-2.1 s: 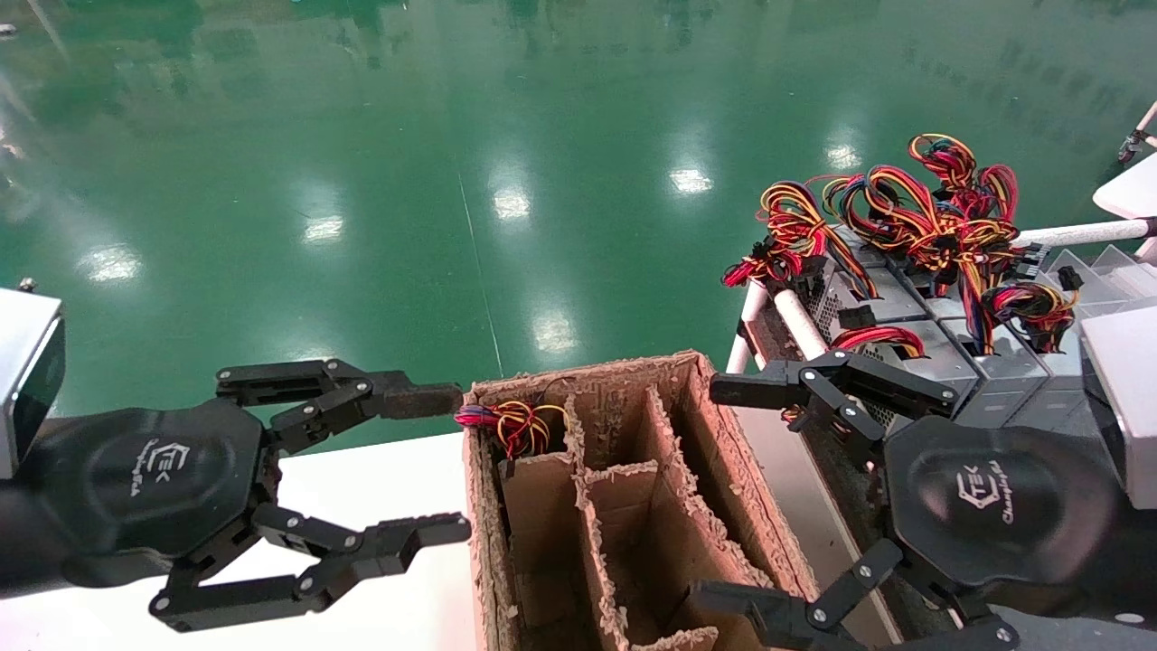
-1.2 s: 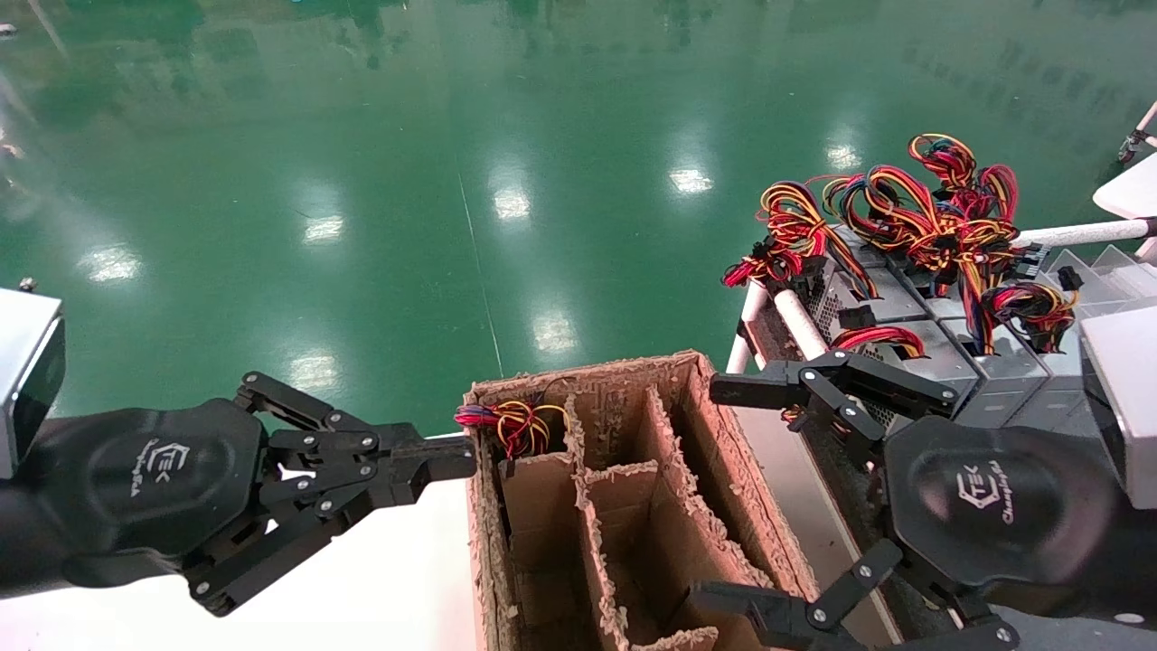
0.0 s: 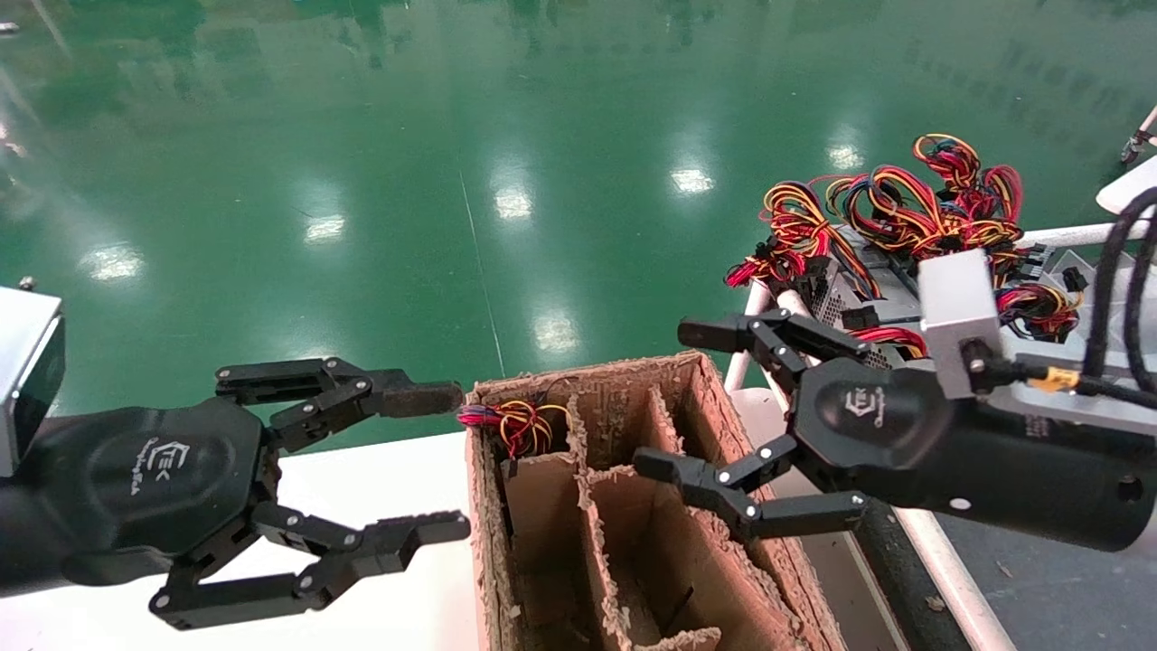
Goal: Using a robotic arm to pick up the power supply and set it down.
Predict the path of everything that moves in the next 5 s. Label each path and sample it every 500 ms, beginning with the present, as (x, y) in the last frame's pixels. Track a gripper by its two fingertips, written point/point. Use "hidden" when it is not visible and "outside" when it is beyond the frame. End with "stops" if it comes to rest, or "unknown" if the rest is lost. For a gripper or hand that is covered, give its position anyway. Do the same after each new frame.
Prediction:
grey power supply with coloured cables: (526, 452) (526, 452) (526, 452) (526, 452) (526, 452) (526, 452) (526, 452) (526, 447) (536, 413) (587, 344) (741, 244)
robot's left gripper: (473, 502)/(468, 414) (456, 546)/(448, 382) (445, 564)/(438, 371) stops
robot's right gripper: (678, 490)/(702, 382) (647, 451)/(677, 358) (619, 453)/(652, 370) (539, 457)/(575, 389) (485, 467)/(520, 404) (479, 457)/(506, 406) (482, 441)/(495, 418) (486, 422)/(490, 415) (516, 353)/(519, 347) (609, 210)/(614, 204) (794, 73)/(799, 64)

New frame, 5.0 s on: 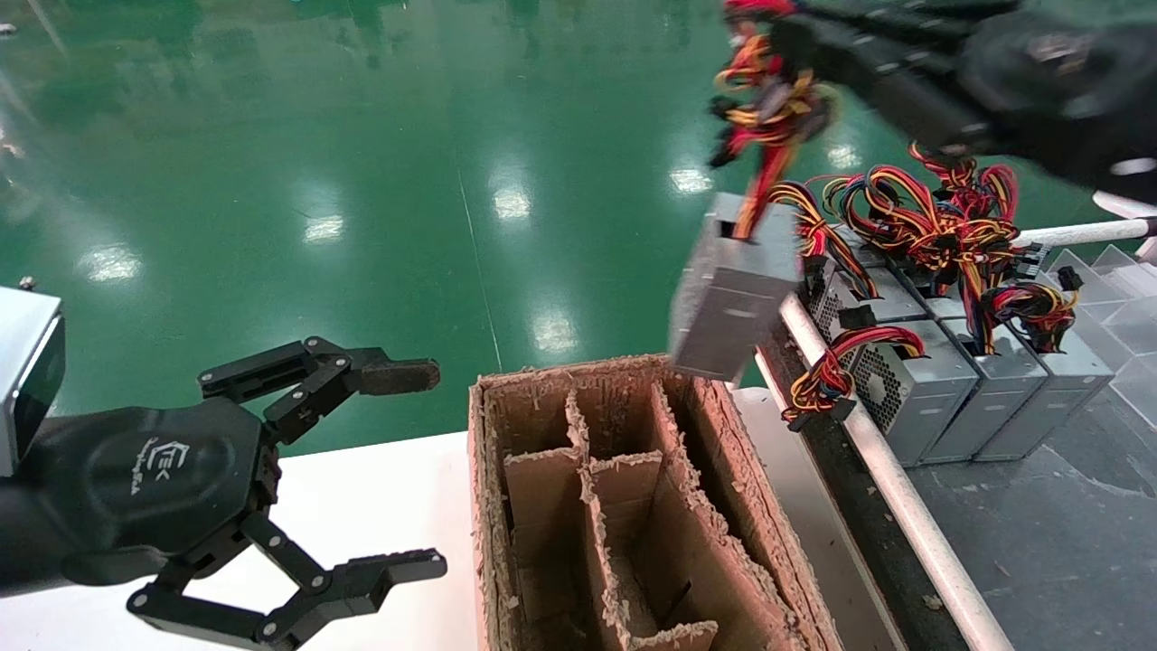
grey power supply with coloured cables: (741, 244) (851, 305) (961, 366) (1015, 417) (1031, 460) (1009, 457) (977, 435) (958, 433) (943, 438) stops
robot's right gripper: (794, 73)/(799, 64) (996, 91)/(1001, 81) (1116, 175)/(1123, 166) outside outside (1098, 324)/(1104, 317) (1054, 295)/(1060, 289) (1030, 295)/(1038, 287) (1009, 273)/(1028, 250) (923, 322)/(954, 263) (848, 398)/(874, 306)

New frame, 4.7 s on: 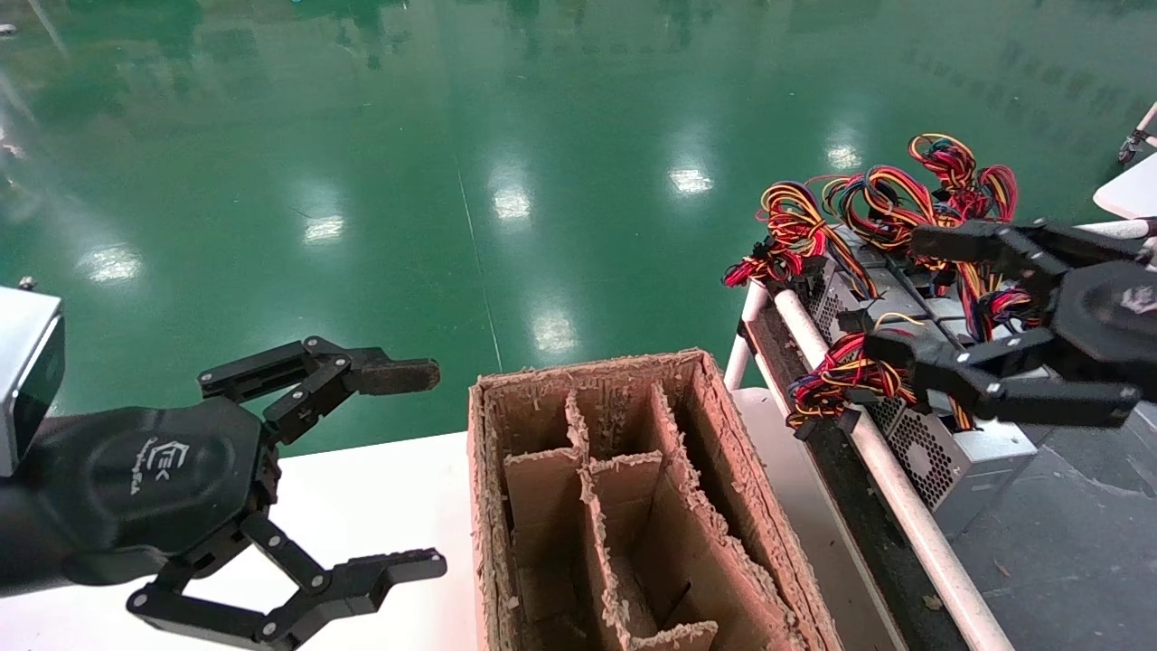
robot's right gripper: (891, 352)/(921, 279) (822, 430)/(844, 327) (764, 524)/(774, 390) (730, 607)/(732, 444) stops

